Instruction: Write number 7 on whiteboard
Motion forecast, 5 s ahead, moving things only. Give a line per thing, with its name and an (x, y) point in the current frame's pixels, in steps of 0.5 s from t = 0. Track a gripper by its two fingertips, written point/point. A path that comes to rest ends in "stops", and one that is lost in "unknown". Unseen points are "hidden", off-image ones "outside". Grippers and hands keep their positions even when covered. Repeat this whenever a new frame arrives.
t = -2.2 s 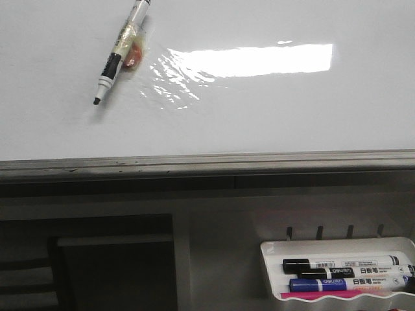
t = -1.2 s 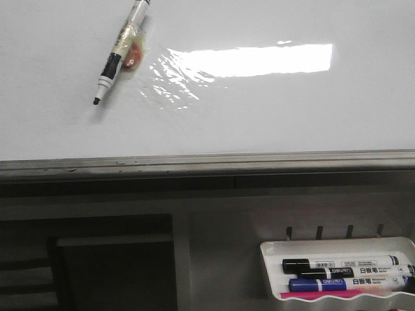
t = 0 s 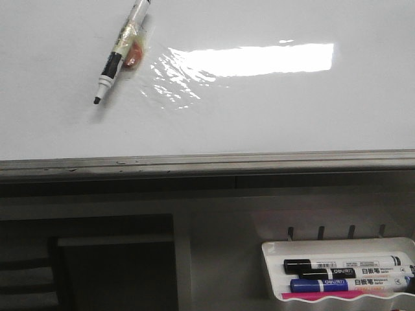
black whiteboard marker with taped red magnet: (124, 49) (124, 49) (124, 49) (124, 49) (124, 49) (126, 48) (129, 47) (169, 49) (232, 58) (229, 57) (226, 56)
left gripper: outside outside outside outside (95, 43)/(50, 55) (121, 57)/(93, 68) (141, 65)/(130, 77) (162, 72)/(156, 78) (208, 109)/(194, 87) (206, 108)/(193, 86) (207, 106)/(192, 85)
right gripper: outside outside outside outside outside outside outside outside (341, 0)/(349, 42) (263, 0)/(283, 47) (254, 10)/(272, 41)

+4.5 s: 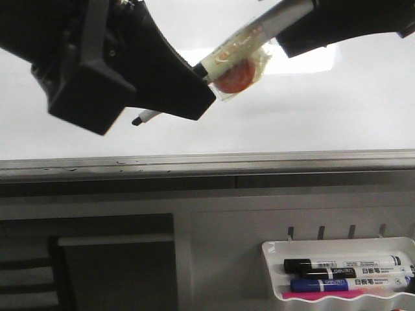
black whiteboard marker with taped red magnet: (229, 57) (226, 56) (248, 19) (294, 2) (278, 7) (247, 15) (272, 8) (278, 30) (258, 93) (251, 66) (254, 54)
left gripper: (206, 108)/(193, 86) (207, 106)/(192, 85) (161, 30)/(122, 23) outside outside outside outside outside outside outside (246, 96)/(207, 87)
right gripper: (263, 0)/(283, 47) (254, 10)/(272, 41) outside outside outside (263, 3)/(276, 12) (290, 0)/(303, 3) (296, 18)/(310, 25) (278, 74)/(291, 87) (275, 34)/(292, 52) (283, 12)/(301, 34)

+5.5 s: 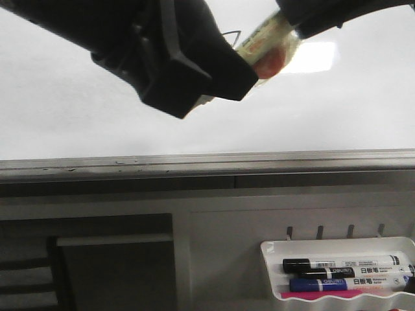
black whiteboard marker with taped red magnet: (254, 51) (239, 37) (122, 12) (105, 32) (129, 40) stops
left gripper: (249, 88)/(227, 78) (237, 70)/(217, 65) (143, 21)/(122, 21) (117, 52)/(101, 54) (150, 54)/(120, 61) (165, 51)/(114, 64) outside outside outside outside outside
right gripper: (284, 12)/(301, 31) (278, 0)/(300, 36) outside outside outside outside outside outside outside outside outside

